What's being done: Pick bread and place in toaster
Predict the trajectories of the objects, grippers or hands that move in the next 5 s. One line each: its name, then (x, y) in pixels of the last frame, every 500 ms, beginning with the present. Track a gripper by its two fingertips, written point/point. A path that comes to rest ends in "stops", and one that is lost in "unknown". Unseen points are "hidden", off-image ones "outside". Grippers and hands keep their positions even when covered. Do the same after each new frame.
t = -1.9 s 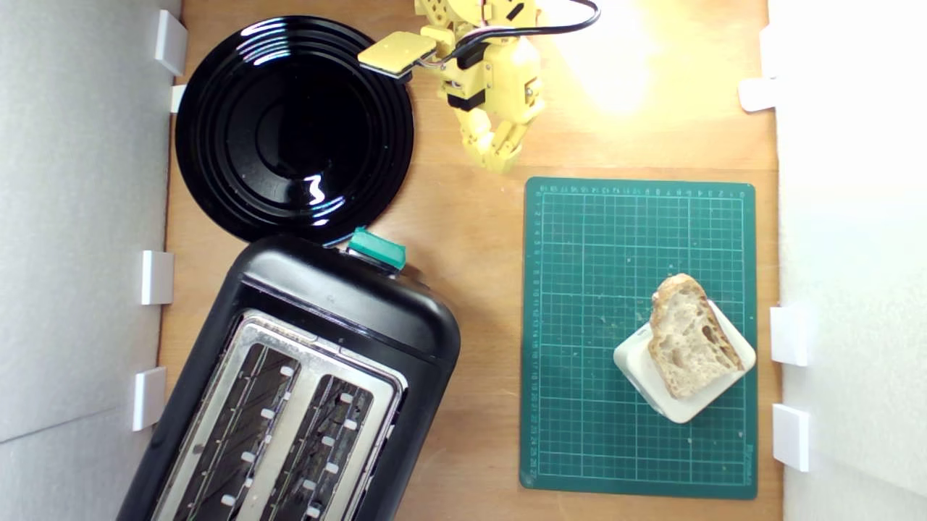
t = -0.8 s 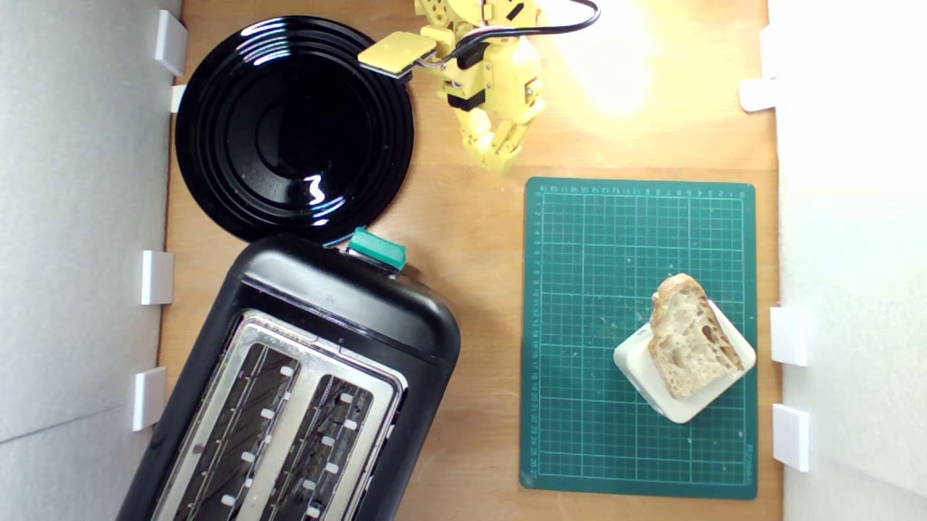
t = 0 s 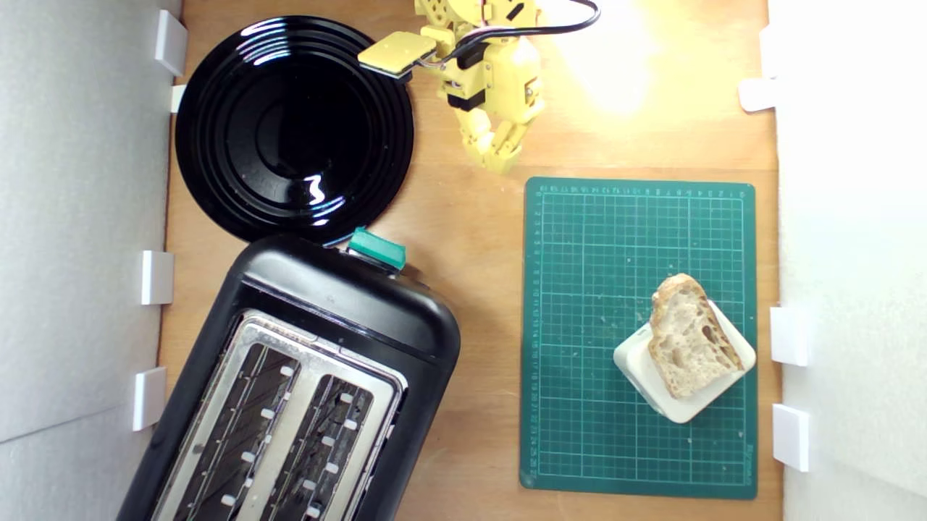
yellow robot gripper: (484, 162)/(497, 171) (484, 163)/(498, 172) (494, 171)/(508, 180) (515, 187)/(528, 196) (547, 219)/(560, 229) (579, 244)/(592, 254) (604, 254)/(618, 265) (614, 253)/(628, 263) (618, 254)/(633, 264) (614, 259)/(628, 269) (610, 263)/(623, 274)

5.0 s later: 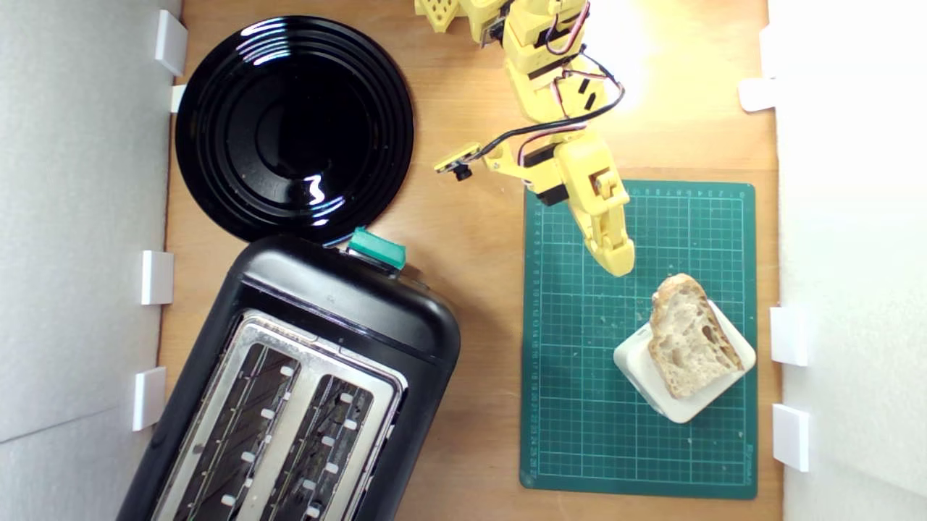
yellow robot gripper: (610, 263)/(623, 274) (610, 262)/(632, 276) (611, 261)/(641, 278) (611, 260)/(650, 281) (626, 266)/(668, 284) (642, 272)/(685, 287) (651, 283)/(695, 297) (656, 290)/(701, 305) (659, 297)/(706, 312) (662, 303)/(708, 317) (665, 303)/(702, 315)

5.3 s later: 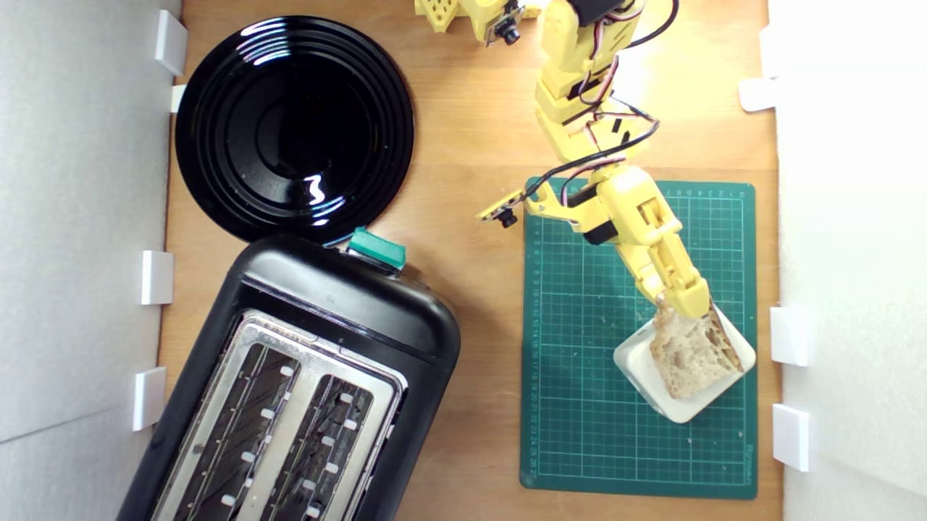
slice of bread: (694, 340) (695, 340) (702, 348) (727, 375) (725, 400) (644, 387) (560, 368) (479, 355) (387, 350) (284, 351) (227, 350)
yellow robot gripper: (666, 304)/(698, 314) (668, 304)/(694, 314) (672, 309)/(700, 319) (689, 327)/(726, 333) (687, 346)/(730, 348) (616, 326)/(657, 331) (539, 300)/(583, 305) (466, 283)/(520, 285) (386, 273)/(448, 279) (298, 274)/(362, 291) (245, 274)/(305, 301)

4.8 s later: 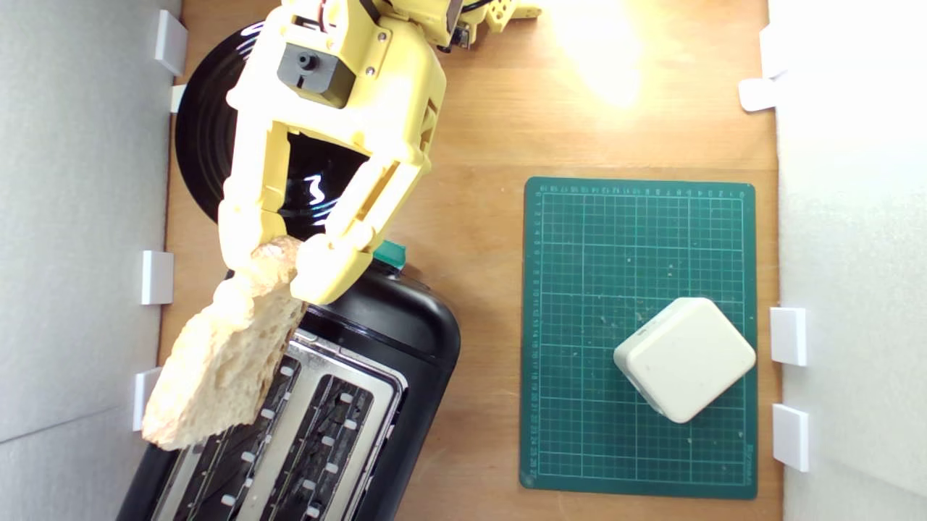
slice of bread: (229, 349) (224, 353) (218, 357) (213, 360) (230, 365) (249, 364) (262, 345) (255, 334) (243, 331) (250, 337) (253, 344)
yellow robot gripper: (248, 272)/(309, 298) (240, 277)/(301, 306) (233, 283)/(293, 315) (226, 288)/(285, 323) (240, 298)/(297, 332) (254, 299)/(312, 332) (261, 278)/(326, 308) (251, 272)/(313, 301) (240, 271)/(302, 300) (245, 281)/(303, 310) (248, 290)/(305, 318)

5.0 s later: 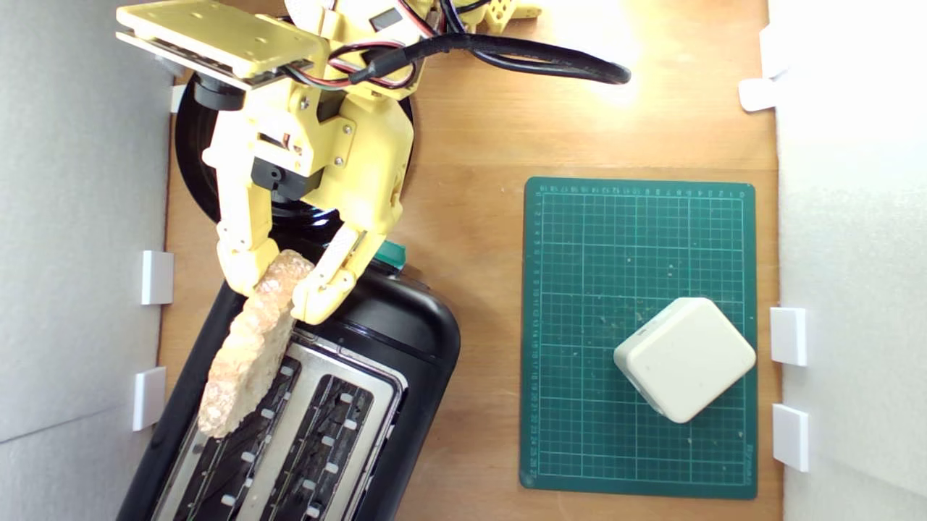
slice of bread: (253, 344) (249, 371) (245, 396) (245, 417) (244, 437) (246, 429) stops
yellow robot gripper: (248, 291)/(306, 318) (239, 318)/(298, 345) (233, 345)/(292, 370) (232, 367)/(291, 392) (233, 369)/(302, 395) (244, 350)/(317, 374) (335, 299)/(404, 317) (437, 243)/(502, 254) (491, 194)/(540, 199) (484, 170)/(523, 177) (482, 169)/(511, 177)

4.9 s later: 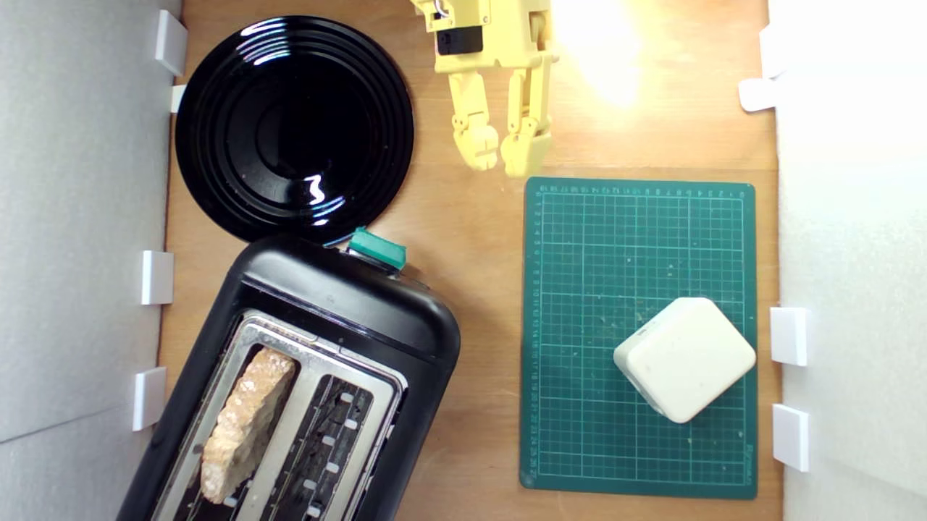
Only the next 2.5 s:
yellow robot gripper: (482, 168)/(516, 175) (481, 172)/(498, 181) stops

